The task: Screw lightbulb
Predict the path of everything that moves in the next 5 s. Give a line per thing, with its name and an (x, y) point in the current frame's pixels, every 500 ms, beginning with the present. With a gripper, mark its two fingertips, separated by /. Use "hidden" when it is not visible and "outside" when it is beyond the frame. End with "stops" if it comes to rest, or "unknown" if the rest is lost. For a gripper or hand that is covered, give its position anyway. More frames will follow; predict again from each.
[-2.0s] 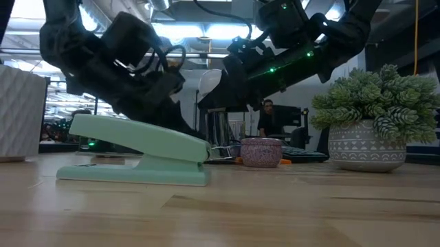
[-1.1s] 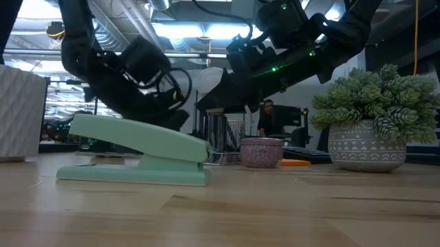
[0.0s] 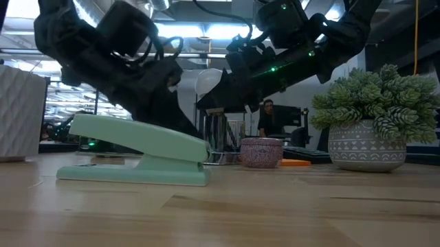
white lightbulb: (211, 91) (211, 92) (212, 90) (213, 89) (216, 92) (228, 117) (232, 126) (232, 127) (233, 128) (234, 131) (233, 139)
chrome lamp base: (215, 141) (217, 140) (205, 141) (198, 142) stops
pink patterned tin: (261, 152) (261, 152) (223, 153) (199, 153) stops
orange sticky note pad: (276, 162) (276, 162) (285, 165) (291, 167) stops
robot's left gripper: (196, 135)/(196, 135) (195, 152)/(195, 152) (190, 152)/(190, 152) (193, 146)/(193, 146) (197, 125)/(197, 125) (197, 97)/(197, 97) (197, 96)/(197, 96) (197, 96)/(197, 96) (197, 96)/(197, 96) (197, 91)/(197, 91) (173, 46)/(173, 46)
robot's right gripper: (199, 106)/(207, 110) (200, 106)/(207, 110) (200, 106)/(207, 110) (199, 98)/(209, 101) (207, 101)/(217, 102) (220, 129)/(231, 130) (225, 142)/(235, 141) (225, 142)/(235, 142) (226, 144)/(236, 143) stops

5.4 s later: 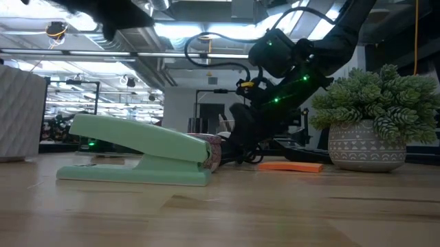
robot's left gripper: (155, 24)/(155, 24) (117, 33)/(117, 33) (109, 48)/(109, 48) (107, 35)/(107, 35) (99, 34)/(99, 34) (115, 58)/(115, 58) stops
robot's right gripper: (228, 147)/(240, 145) (225, 140)/(238, 140) (239, 68)/(249, 74) (247, 17)/(255, 30) outside/(318, 6) (326, 42)/(321, 56) (331, 79)/(327, 87) (334, 92)/(329, 97) (337, 86)/(332, 92) (344, 62)/(339, 73) (343, 64)/(339, 74)

